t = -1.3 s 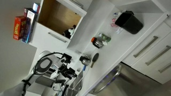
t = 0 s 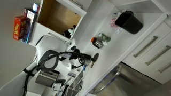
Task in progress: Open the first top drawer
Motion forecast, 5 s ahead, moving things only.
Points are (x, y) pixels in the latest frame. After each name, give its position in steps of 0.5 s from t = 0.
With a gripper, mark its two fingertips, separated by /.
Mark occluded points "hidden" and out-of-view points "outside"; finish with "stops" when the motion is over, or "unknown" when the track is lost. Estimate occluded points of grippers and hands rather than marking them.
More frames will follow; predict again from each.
gripper: (93, 59)/(85, 58) (109, 56)/(99, 53) (108, 54)/(99, 52) (115, 50)/(104, 46) (123, 52)/(113, 46) (143, 55)/(133, 48) (147, 54)/(136, 47) (148, 53)/(138, 46) (156, 55)/(147, 48) (157, 52)/(148, 46) (152, 49)/(144, 44)

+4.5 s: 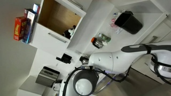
white drawer with metal handle: (147, 45) (147, 45) (147, 45) (147, 45) (149, 46) (151, 48) (152, 51) (153, 53) (154, 54) stops
gripper: (157, 53)/(148, 46) (153, 49)/(144, 44) (149, 47)/(145, 45) (147, 46)/(146, 45) (154, 50)/(153, 49) (163, 55)/(162, 54) outside/(170, 58) outside outside outside outside

